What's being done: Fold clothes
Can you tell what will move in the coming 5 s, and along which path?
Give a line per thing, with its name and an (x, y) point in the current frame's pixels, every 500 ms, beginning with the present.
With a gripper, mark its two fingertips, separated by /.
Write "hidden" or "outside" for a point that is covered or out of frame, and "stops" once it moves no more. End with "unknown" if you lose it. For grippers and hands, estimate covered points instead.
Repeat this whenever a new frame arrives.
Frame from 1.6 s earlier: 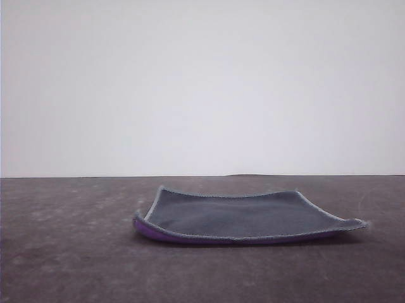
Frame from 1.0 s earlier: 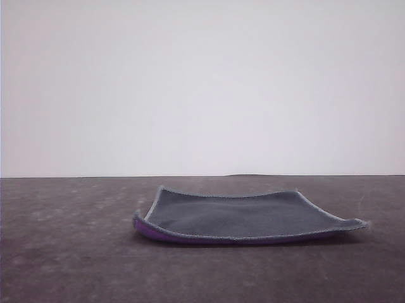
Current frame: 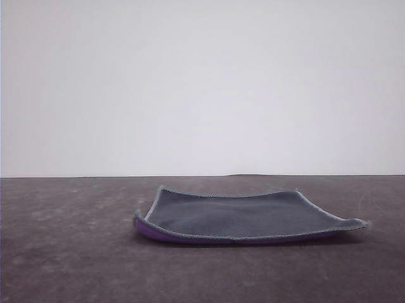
robot's left gripper: outside outside outside (85, 114)/(85, 114) (95, 152)/(109, 141) (102, 147)/(116, 136) (133, 166)/(145, 155) (153, 193)/(165, 182) (164, 195)/(176, 184) (169, 190)/(169, 190) (176, 181)/(176, 181)
robot's right gripper: outside outside outside (362, 128)/(362, 128) (341, 134)/(374, 149) (338, 131)/(370, 145) (307, 153)/(332, 172) (284, 177)/(306, 197) (267, 186)/(278, 195) (283, 191)/(283, 191) (285, 183)/(285, 183)

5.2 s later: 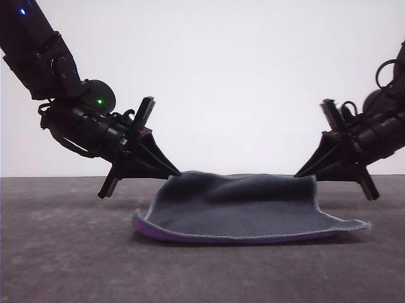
purple and grey cloth: (241, 209) (241, 206) (242, 210) (243, 217) (244, 222) stops
robot's left gripper: (180, 177)/(180, 177) (170, 186)/(170, 186) (159, 189)/(159, 188) (153, 194)/(160, 180) (148, 190)/(159, 168) (118, 126)/(133, 112) (54, 68)/(74, 60) outside/(8, 126) (4, 128)/(28, 120) (9, 126)/(33, 118) (10, 125)/(34, 118)
robot's right gripper: (294, 179)/(294, 179) (307, 187)/(307, 187) (317, 186)/(317, 187) (311, 171)/(327, 202) (310, 166)/(329, 203) (325, 108)/(351, 139) (377, 14)/outside (378, 123)/outside (341, 182)/(378, 216) (316, 193)/(344, 221) (319, 211)/(327, 220)

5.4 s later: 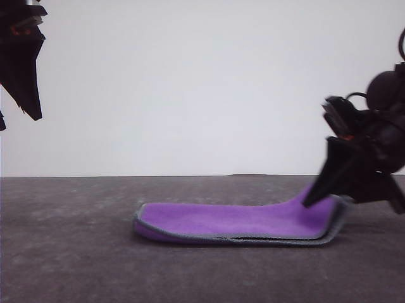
purple and grey cloth: (243, 221) (211, 212) (191, 210) (189, 212) stops
robot's left gripper: (10, 125)/(34, 118) (11, 125)/(35, 117) (12, 125)/(36, 117) (12, 125)/(36, 117) (13, 124)/(37, 116) (20, 120)/(42, 113) (22, 118)/(44, 111) (30, 116)/(30, 116) (29, 115)/(30, 115) outside outside
robot's right gripper: (306, 207)/(308, 209) (213, 174)/(215, 176) (160, 183)/(162, 185) (147, 174)/(164, 198) (139, 124)/(153, 152) (310, 105)/(331, 112) (364, 122)/(388, 128) (374, 123)/(375, 124) stops

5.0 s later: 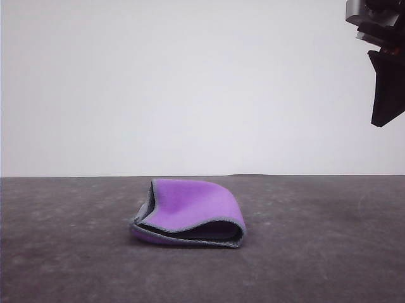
robot's right gripper: (374, 123)/(375, 123) (374, 123)/(375, 123) (374, 123)/(375, 124) (374, 123)/(375, 123) (394, 56)/(395, 56) outside outside outside stops

